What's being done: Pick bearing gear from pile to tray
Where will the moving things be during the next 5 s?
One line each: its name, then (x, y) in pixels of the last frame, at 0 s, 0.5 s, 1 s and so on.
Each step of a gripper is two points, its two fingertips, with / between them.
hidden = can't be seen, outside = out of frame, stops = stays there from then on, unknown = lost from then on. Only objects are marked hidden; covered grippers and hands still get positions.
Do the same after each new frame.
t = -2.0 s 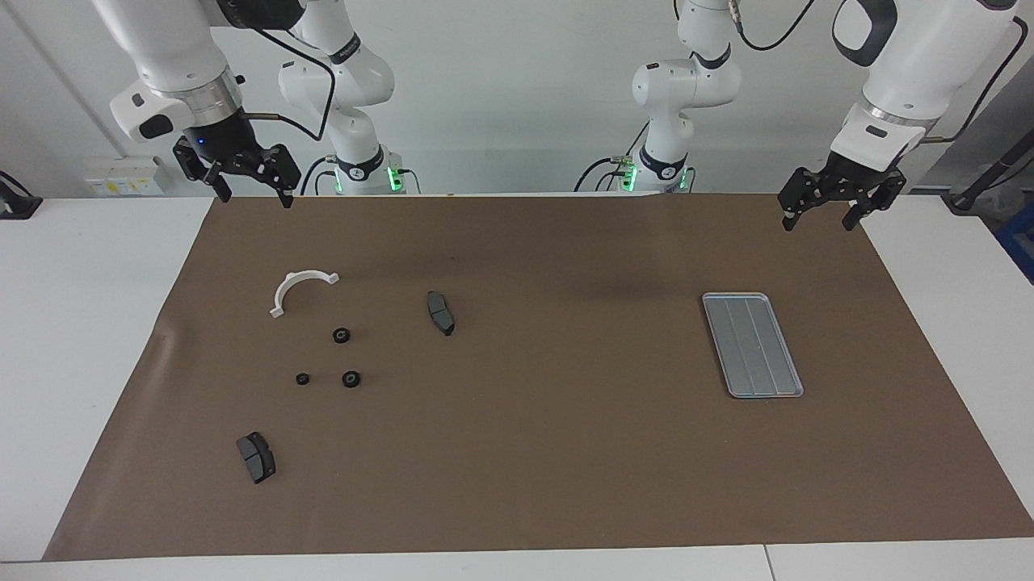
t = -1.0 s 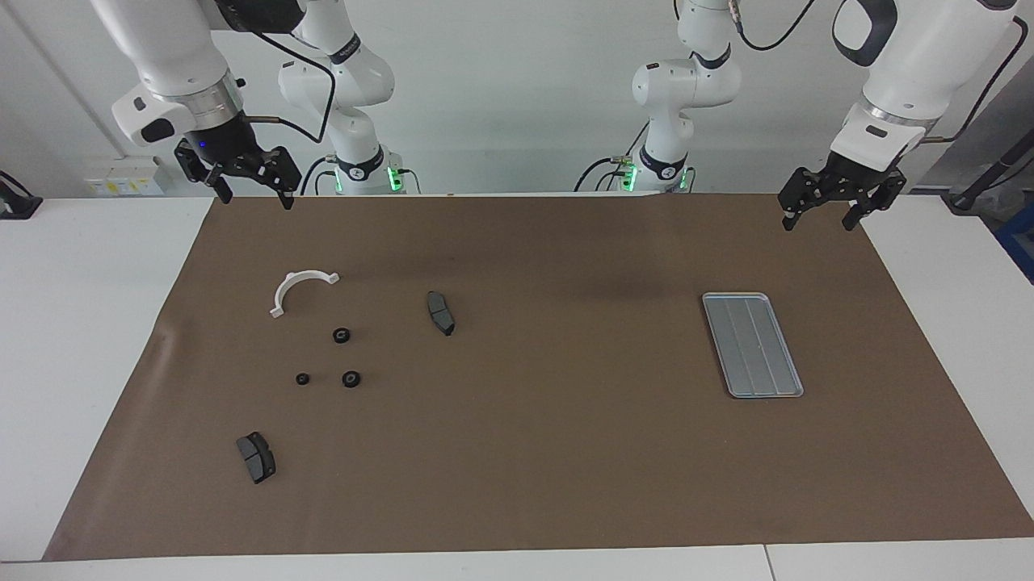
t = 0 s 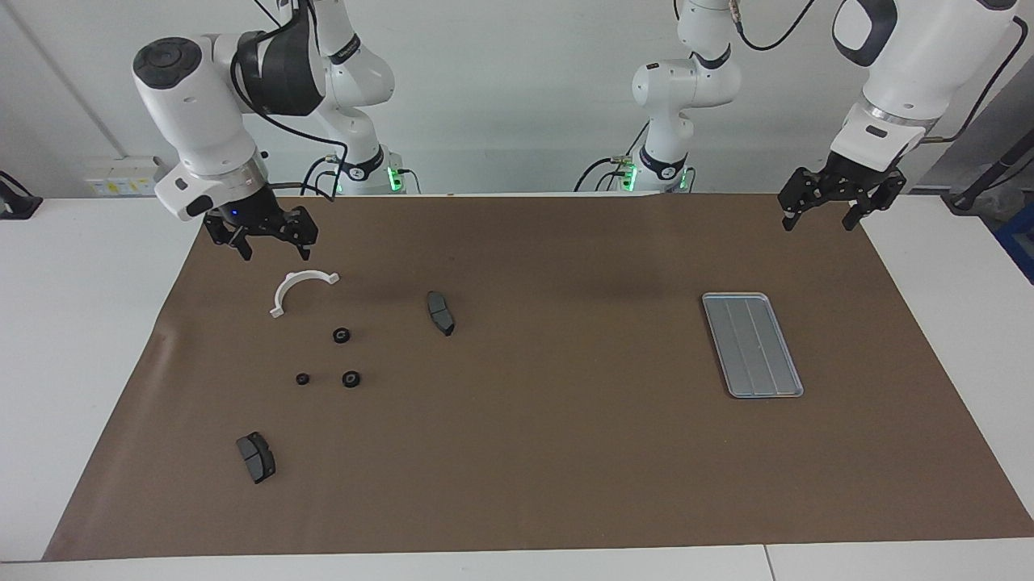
black bearing gear: (341, 336) (341, 336) (341, 336) (341, 336) (341, 336) (341, 336) (341, 336) (341, 336) (341, 336) (347, 326) (392, 311)
robot's right gripper: (250, 255)/(304, 255) (270, 296)/(320, 292) (291, 326)/(338, 319) (306, 338)/(351, 327) (318, 338)/(362, 326) (324, 340)/(359, 330) (328, 342)/(355, 334) (330, 342)/(349, 337) (334, 342)/(350, 337) (336, 333)/(354, 330) (379, 315)/(398, 313)

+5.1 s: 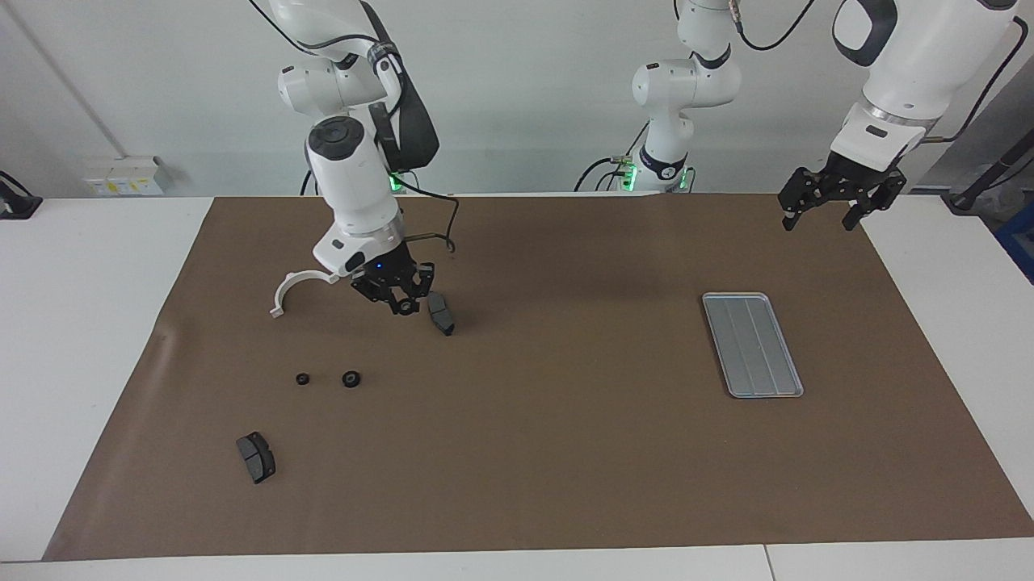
black bearing gear: (406, 307) (483, 300) (522, 300) (530, 307) stops
robot's left gripper: (792, 225)/(849, 224) (791, 225)/(847, 225) (791, 225)/(847, 225) (791, 225)/(848, 225) (793, 226)/(850, 225) (791, 230)/(847, 227) (734, 243)/(787, 239) (647, 276)/(698, 270) (570, 292)/(617, 286) (523, 307)/(567, 302) (517, 319)/(558, 313)
robot's right gripper: (396, 312)/(414, 310) (474, 305)/(491, 304) (515, 305)/(531, 305) (524, 311)/(539, 311) (523, 311)/(540, 311) (511, 309)/(552, 309) (450, 324)/(497, 327) (348, 356)/(397, 352) (328, 375)/(376, 366) (330, 378)/(363, 372) (334, 377)/(363, 371)

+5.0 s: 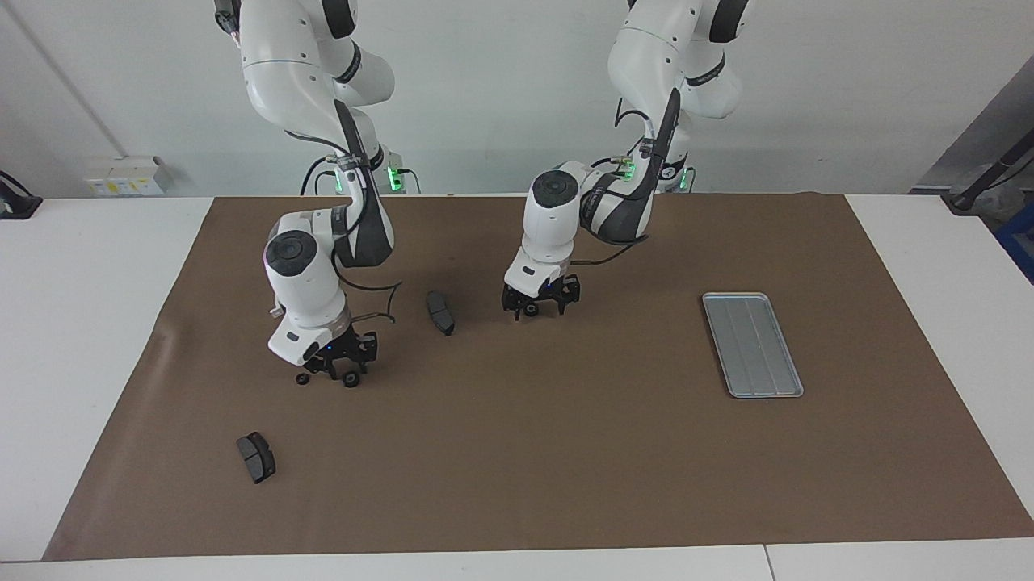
black bearing gear: (530, 308) (530, 308) (530, 308) (530, 308) (532, 308) (542, 312) (642, 347) (733, 352) (750, 348) stops
black bearing gear: (351, 379) (351, 379) (351, 379) (351, 379) (351, 379) (351, 379) (367, 349) (450, 320) (492, 317) (518, 320) (536, 325)
robot's left gripper: (517, 319)/(558, 314) (514, 316)/(555, 311) (514, 315)/(553, 310) (521, 316)/(546, 313) (526, 317)/(541, 315) (534, 320)/(549, 317) (638, 356)/(654, 353) (727, 359)/(744, 359) (746, 353)/(765, 355) (737, 352)/(764, 354) (707, 354)/(734, 356)
robot's right gripper: (334, 377)/(363, 371) (335, 380)/(362, 374) (333, 380)/(360, 374) (334, 379)/(359, 374) (342, 379)/(358, 376) (342, 378)/(359, 376) (359, 348)/(377, 347) (441, 320)/(459, 320) (514, 316)/(530, 317) (532, 322)/(547, 323) (526, 324)/(542, 325)

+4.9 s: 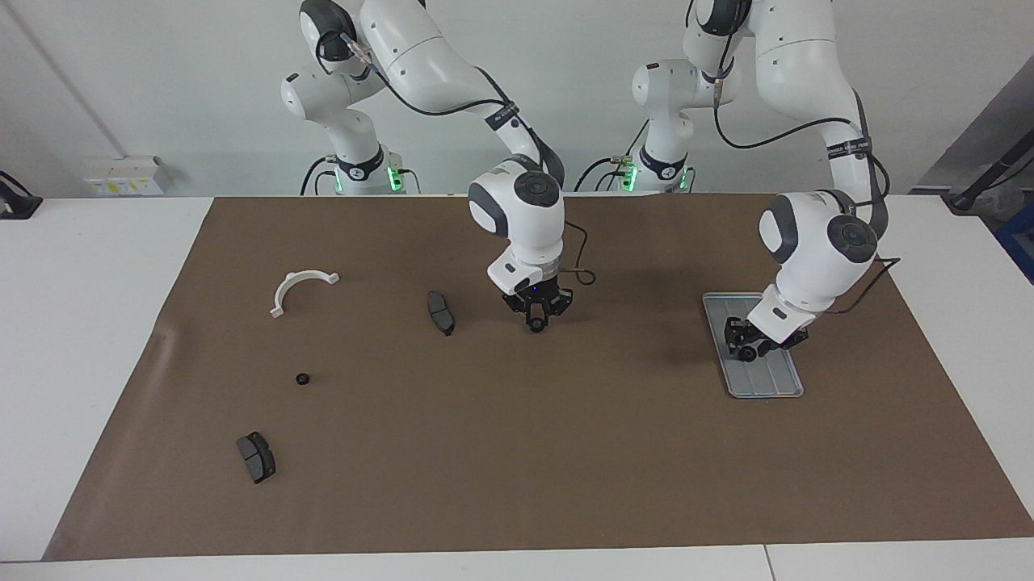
black bearing gear: (536, 324) (532, 326) (532, 326) (532, 326) (532, 326) (532, 326) (532, 326) (532, 326) (537, 329) (577, 345) (653, 351)
robot's left gripper: (716, 354)/(743, 356) (656, 352)/(682, 351) (589, 339)/(614, 337) (538, 330)/(562, 327) (523, 331)/(546, 327) (524, 332)/(546, 327) (522, 329)/(543, 325) (521, 329)/(539, 325) (524, 329)/(539, 326) (571, 351)/(586, 347) (665, 351)/(681, 350)
robot's right gripper: (526, 324)/(541, 325) (514, 320)/(553, 324) (461, 324)/(507, 329) (352, 352)/(403, 351) (282, 368)/(334, 360) (276, 384)/(325, 373) (279, 380)/(318, 371) (288, 379)/(314, 372) stops

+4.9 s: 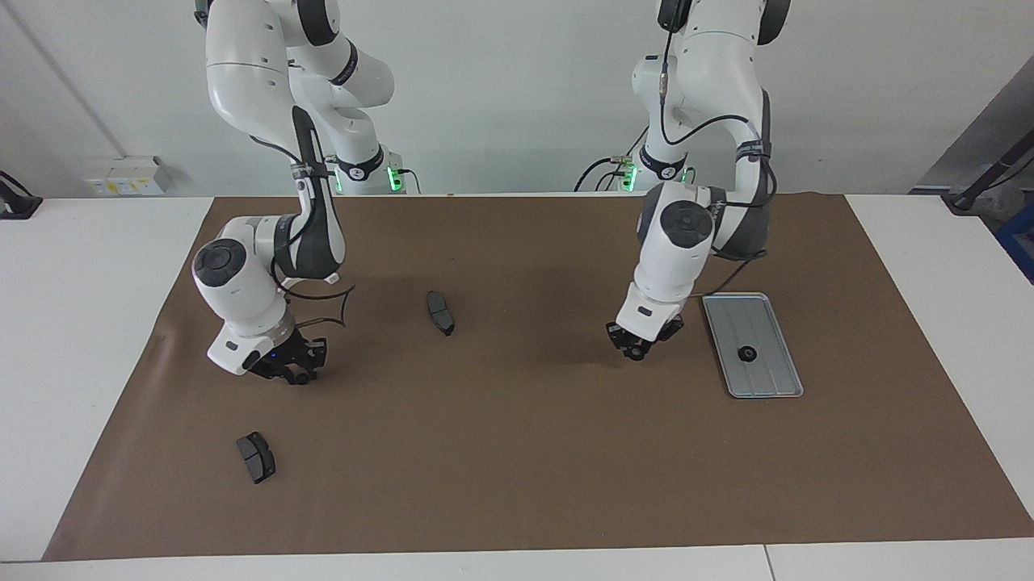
black bearing gear: (635, 352) (733, 346) (776, 334) (771, 330) (761, 332) stops
small black bearing gear: (302, 379) (305, 379) (310, 378) (324, 366) (441, 329) (518, 320) (539, 324) (546, 331) stops
robot's left gripper: (648, 352)/(665, 350) (744, 343)/(761, 344) (771, 331)/(787, 333) (761, 327)/(777, 330) (753, 325)/(782, 330) (709, 332)/(738, 334) (654, 331)/(683, 331) (614, 330)/(643, 328) (570, 338)/(598, 335) (537, 336)/(562, 334) (532, 337)/(554, 335)
robot's right gripper: (292, 381)/(312, 377) (300, 381)/(312, 378) (311, 374)/(323, 372) (359, 350)/(372, 349) (450, 325)/(462, 326) (525, 321)/(537, 322) (542, 331)/(553, 332) (530, 329)/(564, 332) (475, 332)/(522, 338) (391, 335)/(442, 338) (324, 329)/(377, 334)

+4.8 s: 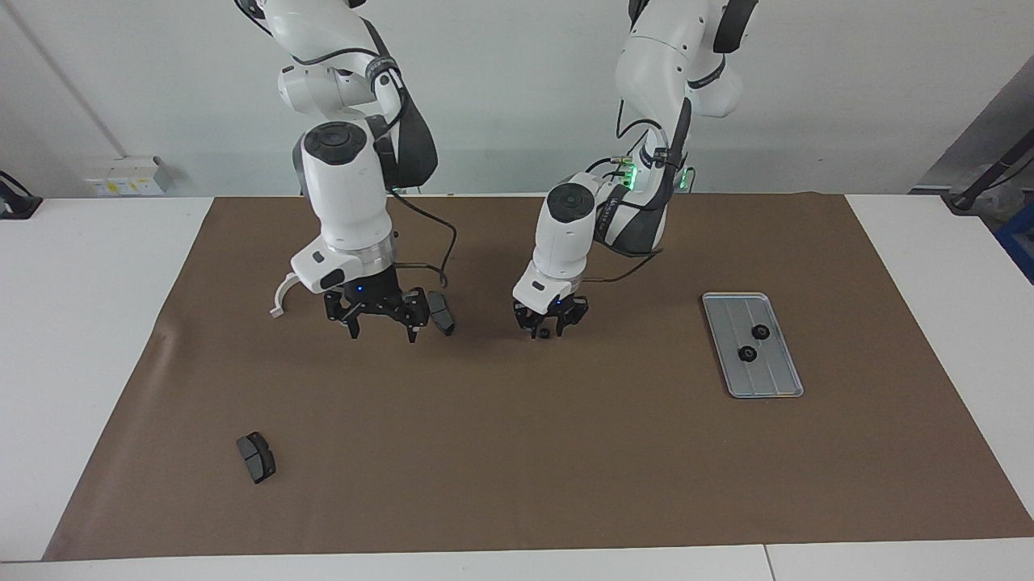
small black bearing gear: (545, 332) (545, 332) (545, 333) (545, 334) (567, 344) (638, 350) (684, 345) (756, 335) (745, 327) stops
robot's left gripper: (532, 337)/(555, 335) (533, 339)/(554, 337) (537, 339)/(552, 338) (540, 339)/(550, 338) (562, 347)/(573, 345) (633, 354)/(644, 353) (714, 345)/(725, 346) (752, 337)/(764, 339) (741, 327)/(752, 329) (736, 324)/(748, 326) (730, 323)/(752, 326)
robot's right gripper: (343, 332)/(396, 337) (279, 311)/(335, 317) (250, 272)/(308, 278) (213, 238)/(274, 243) (213, 231)/(272, 236) (218, 227)/(278, 231) stops

